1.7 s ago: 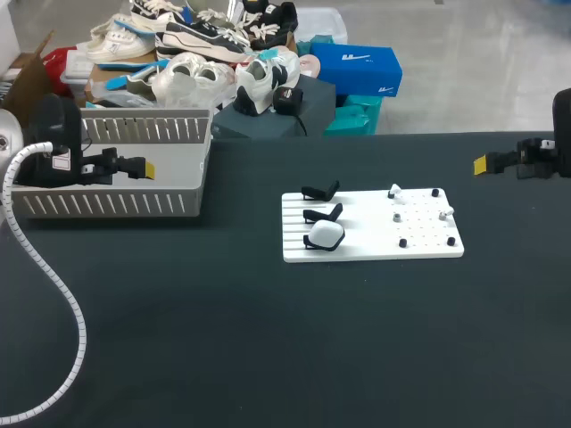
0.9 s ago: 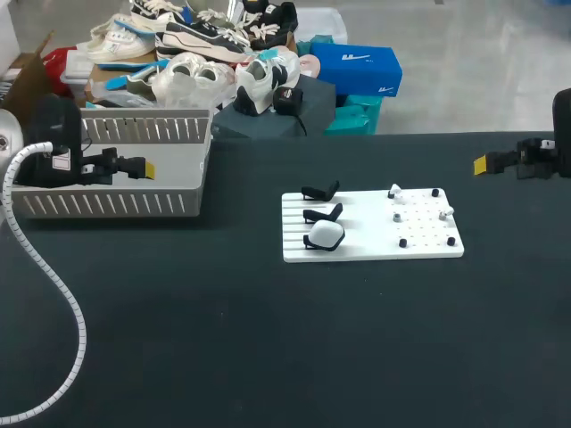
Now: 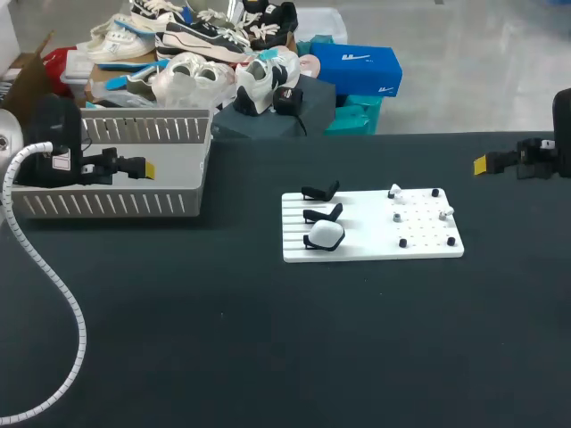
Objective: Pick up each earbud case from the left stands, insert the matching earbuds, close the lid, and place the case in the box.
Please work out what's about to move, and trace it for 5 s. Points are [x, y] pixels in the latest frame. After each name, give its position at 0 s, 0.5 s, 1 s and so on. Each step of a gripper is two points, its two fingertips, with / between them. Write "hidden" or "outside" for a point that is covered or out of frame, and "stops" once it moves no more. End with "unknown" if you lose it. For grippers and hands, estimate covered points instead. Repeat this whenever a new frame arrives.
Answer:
robot's left gripper: [112, 179]/[153, 174] [112, 179]/[153, 174] [112, 179]/[153, 174] [112, 179]/[153, 174] [124, 156]/[166, 159] [171, 155]/[206, 180] [209, 159]/[230, 194] [219, 151]/[245, 184] [217, 156]/[253, 189] [228, 156]/[261, 192] [252, 156]/[268, 200]

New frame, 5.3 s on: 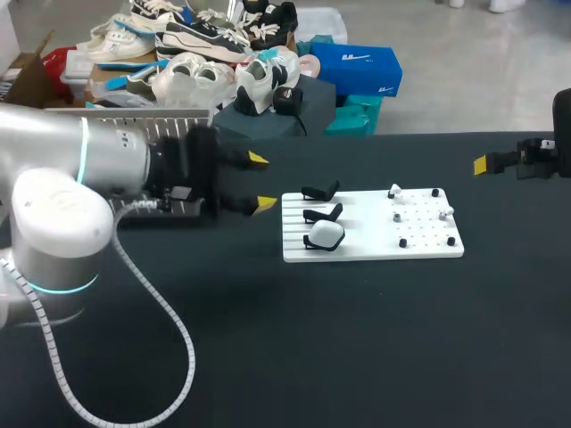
white earbud case: [326, 234] [326, 234] [326, 234] [326, 234] [326, 234] [326, 234] [326, 234] [325, 232] [324, 223] [321, 206] [314, 190]
robot's left gripper: [266, 168]/[273, 203] [277, 196]/[281, 212] [286, 197]/[289, 218] [295, 212]/[298, 233] [305, 221]/[308, 241] [314, 222]/[318, 243] [320, 227]/[324, 245] [321, 229]/[324, 244] [322, 229]/[325, 240] [320, 207]/[323, 217] [313, 191]/[316, 203]

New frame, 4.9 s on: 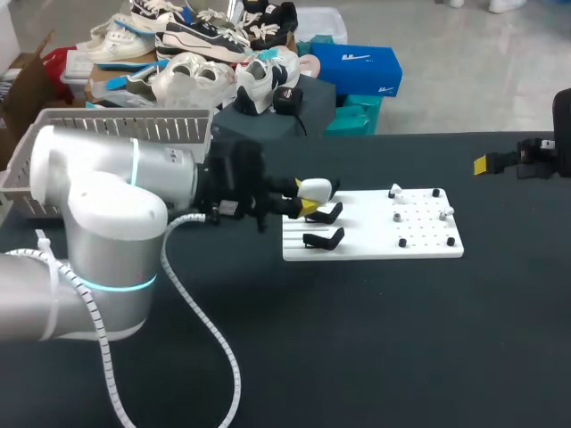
white earbud case: [314, 192] [315, 186] [315, 179] [324, 174] [340, 171] [348, 174] [349, 184] [348, 193] [347, 195] [346, 192] [346, 188]
robot's left gripper: [314, 194]/[317, 206] [307, 191]/[310, 204] [311, 184]/[314, 196] [326, 175]/[329, 187] [341, 173]/[346, 185] [350, 176]/[354, 188] [351, 186]/[354, 199] [351, 198]/[353, 212] [350, 198]/[351, 212] [348, 198]/[349, 211] [345, 190]/[346, 203]
robot's right gripper: [479, 170]/[518, 173] [479, 170]/[518, 173] [437, 172]/[475, 167] [386, 180]/[421, 171] [365, 181]/[396, 171] [361, 181]/[390, 172] [363, 175]/[393, 167] [393, 175]/[428, 172] [407, 189]/[447, 190] [420, 200]/[461, 204] [444, 208]/[487, 209]

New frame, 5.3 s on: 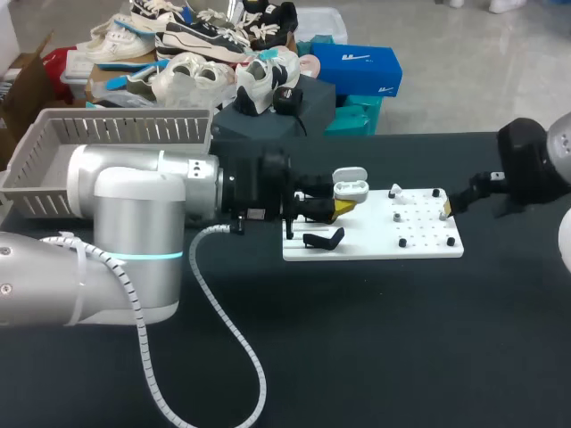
robot's right gripper: [450, 212]/[493, 212] [452, 213]/[496, 212] [452, 214]/[497, 214] [460, 215]/[504, 206] [450, 215]/[492, 197] [439, 218]/[479, 197] [435, 220]/[469, 200] [450, 216]/[476, 196] [442, 218]/[465, 200] [439, 221]/[462, 204] [445, 221]/[461, 208]

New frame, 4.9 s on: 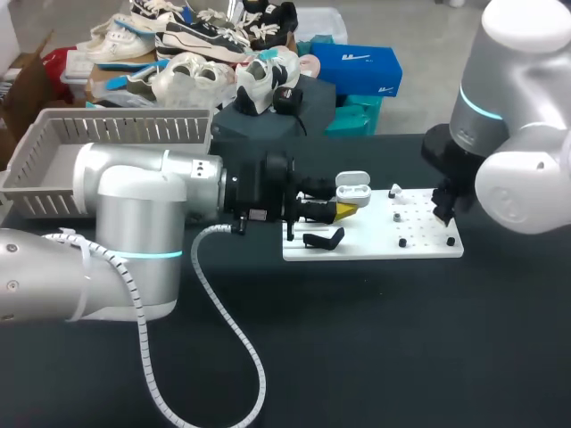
robot's right gripper: [444, 222]/[462, 208] [445, 220]/[461, 208] [445, 218]/[457, 209] [447, 216]/[453, 212] [449, 213]/[455, 209] [445, 209]/[452, 205] [437, 202]/[444, 199] [442, 182]/[449, 179] [438, 185]/[445, 182] [434, 190]/[441, 187] [435, 192]/[442, 189]

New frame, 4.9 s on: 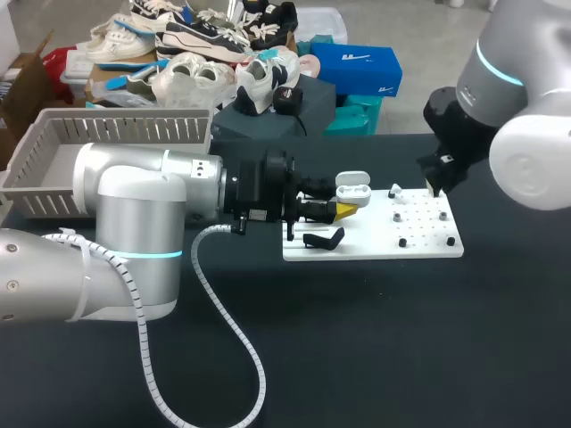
white earbud: hidden hidden hidden [442, 192] [420, 200] [399, 189] [380, 183] [362, 177] [360, 181] stops
robot's right gripper: [435, 192]/[443, 190] [434, 192]/[442, 189] [435, 193]/[442, 191] [440, 195]/[450, 196] [418, 208]/[429, 211] [395, 191]/[406, 194] [374, 180]/[385, 182] [362, 179]/[372, 181] [359, 185]/[369, 187] stops

